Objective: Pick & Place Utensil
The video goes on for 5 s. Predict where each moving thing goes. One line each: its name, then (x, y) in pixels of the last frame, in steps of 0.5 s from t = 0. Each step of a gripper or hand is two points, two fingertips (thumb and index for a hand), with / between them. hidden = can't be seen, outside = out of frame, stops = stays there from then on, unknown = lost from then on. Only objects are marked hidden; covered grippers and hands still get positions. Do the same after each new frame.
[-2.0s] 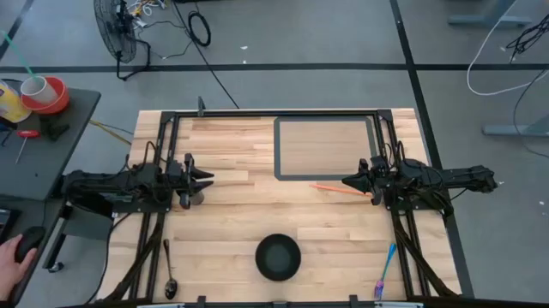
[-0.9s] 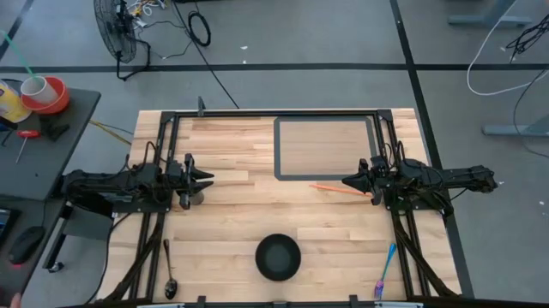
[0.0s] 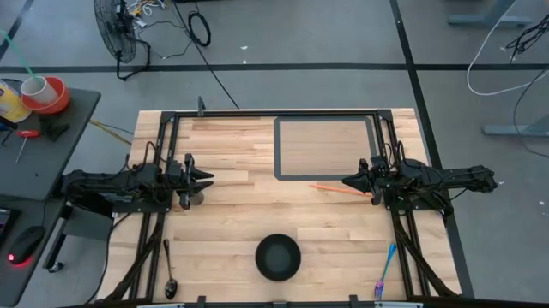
human hand: outside outside outside (12, 291)/(3, 291) (32, 256)/(14, 246) (37, 249)/(10, 236) (37, 249)/(10, 239) (35, 250)/(9, 240) (37, 250)/(9, 240) (35, 267)/(10, 261) (33, 285)/(10, 282)
robot's left gripper: (214, 176)/(214, 182) (214, 176)/(214, 182) (214, 176)/(214, 182) (214, 176)/(214, 182) (215, 190)/(214, 196) stops
robot's right gripper: (342, 181)/(342, 181) (342, 178)/(342, 178) (358, 140)/(358, 139) (350, 137)/(350, 137) (318, 135)/(318, 135) (264, 155)/(264, 154) (249, 183)/(250, 182) (256, 212)/(256, 212) (258, 212)/(258, 210) (259, 217)/(263, 209) (264, 236)/(266, 227)

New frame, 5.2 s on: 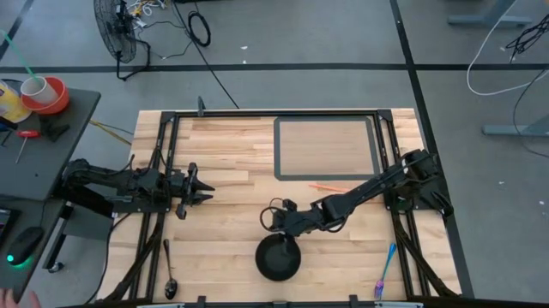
black bowl: (278, 258) (278, 258) (278, 258) (280, 258) (281, 259) (281, 257) (278, 253) (274, 248) (271, 212) (284, 174) (301, 151)
robot's right gripper: (270, 239)/(270, 229) (275, 242)/(273, 234) (275, 238)/(274, 232) (278, 239)/(277, 233) (277, 239)/(276, 234) (277, 237)/(277, 236) (276, 237)/(276, 236) (272, 228)/(272, 227) (280, 195)/(280, 195) (297, 158)/(297, 158) (317, 143)/(318, 143)

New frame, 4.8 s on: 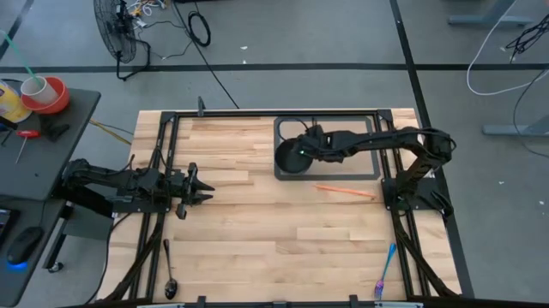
black bowl: (293, 157) (313, 143) (321, 141) (325, 139) stops
robot's right gripper: (311, 147)/(312, 147) (332, 140)/(333, 140) (343, 137)/(343, 137) (343, 137)/(345, 137) (340, 130)/(347, 130) (312, 154)/(316, 152) (291, 233)/(292, 231) (347, 279)/(348, 278) (379, 281)/(386, 278) (385, 279)/(392, 276) (382, 278)/(389, 276)

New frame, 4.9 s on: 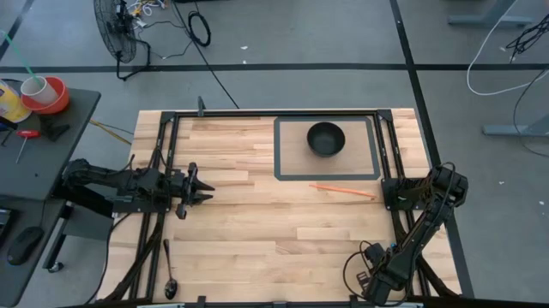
iridescent blue fork: hidden hidden hidden hidden (365, 268) hidden hidden (323, 231) (325, 157) (325, 120) (323, 124)
robot's right gripper: (383, 278)/(389, 275) (379, 280)/(385, 278) (370, 277)/(372, 276) (355, 266)/(357, 265) (358, 269)/(361, 268) (357, 269)/(359, 268) (355, 266)/(355, 266) (321, 230)/(322, 230) (319, 156)/(319, 156) (325, 120)/(326, 120) (325, 126)/(326, 125)

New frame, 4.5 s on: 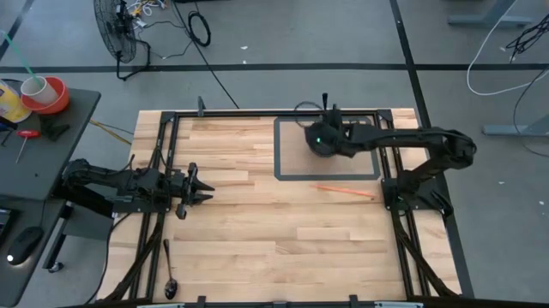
iridescent blue fork: (325, 120) (323, 124) (321, 129) stops
robot's left gripper: (215, 190)/(214, 197) (215, 190)/(214, 197) (215, 190)/(214, 197) (215, 190)/(214, 196) (215, 190)/(214, 196) (215, 190)/(214, 196) (215, 190)/(214, 196) (213, 185)/(211, 191) (211, 200)/(208, 205) (234, 228)/(231, 234) (222, 290)/(222, 292)
robot's right gripper: (325, 120)/(326, 120) (325, 126)/(326, 125) (322, 129)/(323, 129) (318, 134)/(319, 133) (317, 134)/(320, 133) (314, 133)/(320, 130) (292, 164)/(296, 158) (290, 199)/(292, 191) stops

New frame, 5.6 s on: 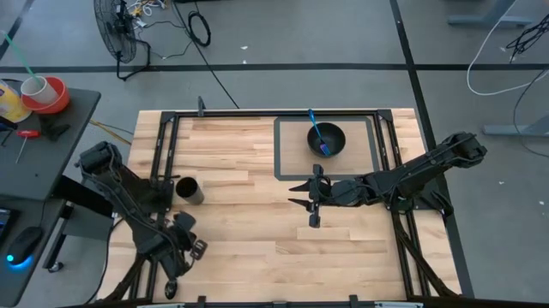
gray cup: (190, 191) (190, 191) (190, 191) (191, 190) (198, 185) (220, 200) (242, 215) (254, 216) (263, 213) (272, 210) (273, 210)
robot's left gripper: (191, 235)/(194, 237) (180, 217)/(196, 225) (186, 201)/(204, 210) (186, 192)/(204, 200) (193, 180)/(211, 189) (206, 180)/(220, 189) (245, 206)/(252, 225) (260, 207)/(264, 227) (267, 205)/(271, 225) (276, 201)/(279, 221) (277, 201)/(280, 222)
robot's right gripper: (288, 199)/(289, 190) (288, 199)/(289, 190) (289, 199)/(290, 190) (289, 199)/(290, 190) (289, 199)/(290, 190) (285, 202)/(285, 193) (278, 232)/(273, 211) (272, 230)/(267, 204) (271, 225)/(268, 200) (270, 223)/(268, 198) (270, 220)/(268, 199)

